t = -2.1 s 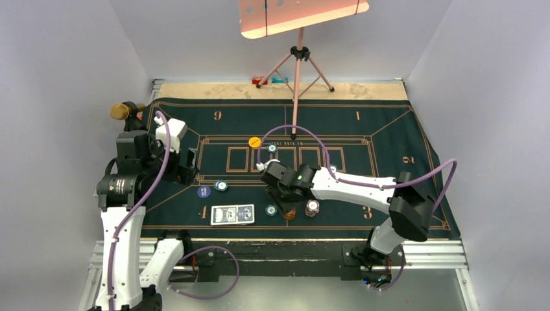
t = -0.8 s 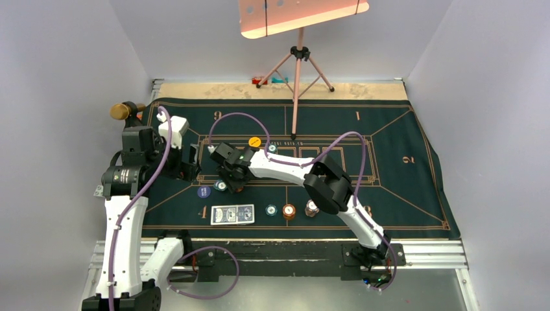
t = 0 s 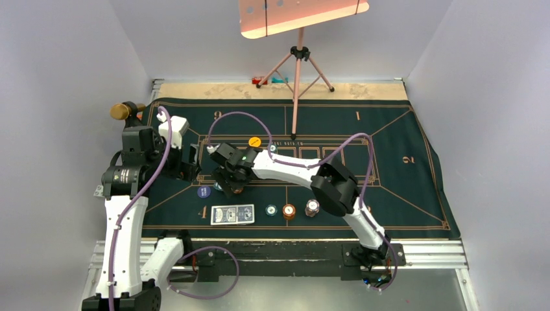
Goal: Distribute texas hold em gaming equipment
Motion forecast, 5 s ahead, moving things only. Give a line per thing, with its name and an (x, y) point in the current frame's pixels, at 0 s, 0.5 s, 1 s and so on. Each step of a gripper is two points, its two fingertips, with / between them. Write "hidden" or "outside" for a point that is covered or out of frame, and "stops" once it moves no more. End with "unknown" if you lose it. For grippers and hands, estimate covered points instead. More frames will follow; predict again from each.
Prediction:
orange poker chips: (289, 211) (289, 211) (289, 211) (289, 211) (289, 211) (289, 211) hidden hidden (286, 148) stops
right gripper: (228, 196)/(247, 184) (259, 199)/(278, 187) (272, 211)/(291, 200) (281, 216)/(296, 207) (284, 216)/(296, 208) (284, 216)/(296, 209) (282, 189)/(294, 184) (280, 147)/(292, 145) (280, 149)/(292, 146) (280, 149)/(293, 146) (275, 153)/(296, 148)

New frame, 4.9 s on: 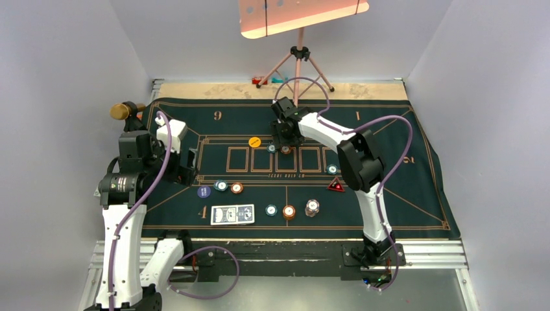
orange poker chips: (289, 212) (289, 212) (289, 212) (289, 212) (289, 212) (289, 212) hidden (346, 169) (346, 174) (346, 174) hidden
right gripper: (276, 149)/(297, 144) (272, 185)/(292, 176) (271, 215)/(290, 203) (277, 221)/(297, 209) (283, 218)/(295, 210) (287, 211)/(298, 204) (309, 172)/(321, 171) (339, 167)/(352, 170) (339, 172)/(353, 175) (333, 172)/(354, 178) (307, 188)/(329, 188)

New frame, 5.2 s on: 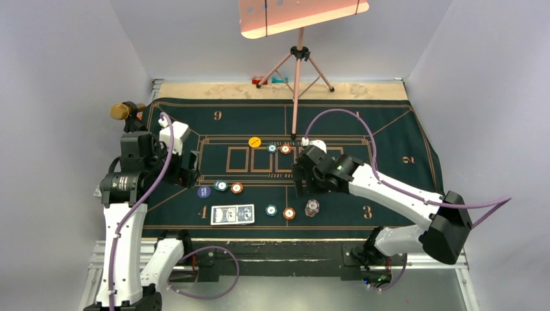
pink and white poker chips: (313, 206) (313, 206) (313, 206) (313, 206) (311, 203) (292, 188) (248, 168) (236, 172) stops
right gripper: (298, 194)/(320, 192) (299, 205)/(321, 200) (303, 210)/(320, 205) (305, 210)/(320, 205) (304, 206)/(317, 202) (286, 189)/(298, 185) (242, 170)/(254, 166) (230, 174)/(242, 169) (224, 176)/(244, 168) (263, 173)/(284, 169) (298, 190)/(319, 186)

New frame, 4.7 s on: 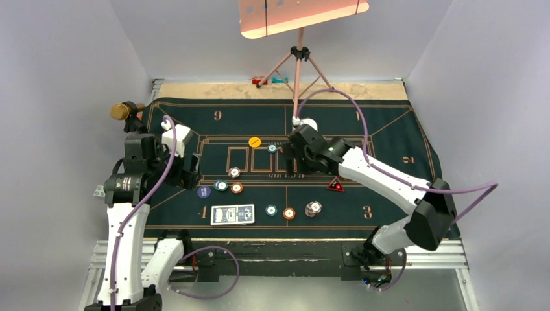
pink and white poker chips: (315, 207) (315, 207) (315, 207) (315, 208) (311, 194) (306, 169) (302, 155) (301, 152) hidden (301, 152) (301, 152)
right gripper: (290, 175)/(310, 172) (304, 201)/(326, 197) (306, 205)/(324, 200) (307, 208)/(321, 204) (305, 195)/(318, 191) (300, 169)/(313, 167) (296, 154)/(308, 153) (292, 148)/(310, 147) (290, 162)/(311, 160) (298, 204)/(320, 200) (301, 213)/(322, 207)

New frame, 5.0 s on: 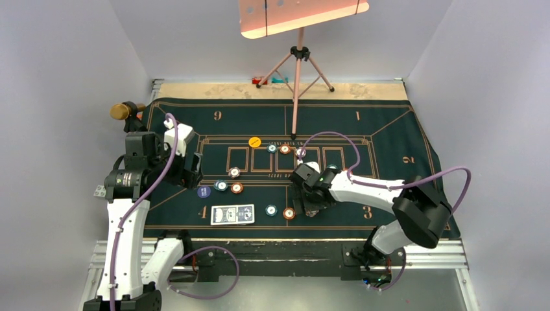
pink and white poker chips: (312, 210) (312, 210) (328, 203) (344, 196) (357, 190) stops
left gripper: (192, 188)/(200, 155) (192, 188)/(200, 155) (192, 187)/(201, 154) (192, 186)/(201, 153) (194, 186)/(204, 154) (201, 193)/(214, 165) (207, 200)/(224, 176) (211, 215)/(235, 198) (215, 224)/(238, 211) (221, 226)/(236, 208) (223, 227)/(235, 207)
right gripper: (301, 214)/(322, 207) (305, 212)/(318, 208) (322, 203)/(334, 203) (340, 193)/(351, 198) (353, 183)/(363, 193) (344, 176)/(357, 185) (336, 168)/(352, 177) (327, 159)/(345, 167) (321, 152)/(340, 159) (317, 148)/(336, 155) (315, 147)/(334, 154)

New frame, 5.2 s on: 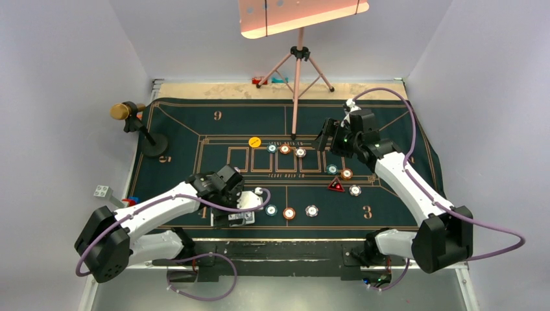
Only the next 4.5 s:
blue and white card deck: (233, 215) (233, 215) (233, 215) (238, 201) (245, 182) (245, 179) (247, 175) stops
left gripper: (223, 228)/(235, 207) (227, 229)/(234, 206) (228, 226)/(233, 205) (231, 213)/(237, 192) (237, 194)/(244, 174) (236, 192)/(244, 171) (238, 187)/(245, 167) (236, 186)/(243, 166) (231, 188)/(239, 167) (228, 188)/(237, 167)
right gripper: (315, 147)/(333, 154) (314, 148)/(333, 155) (312, 149)/(330, 156) (296, 152)/(307, 165) (275, 150)/(276, 172) (267, 150)/(268, 172) (261, 152)/(262, 170) (257, 154)/(258, 169) (254, 155)/(256, 169) (252, 154)/(253, 167)

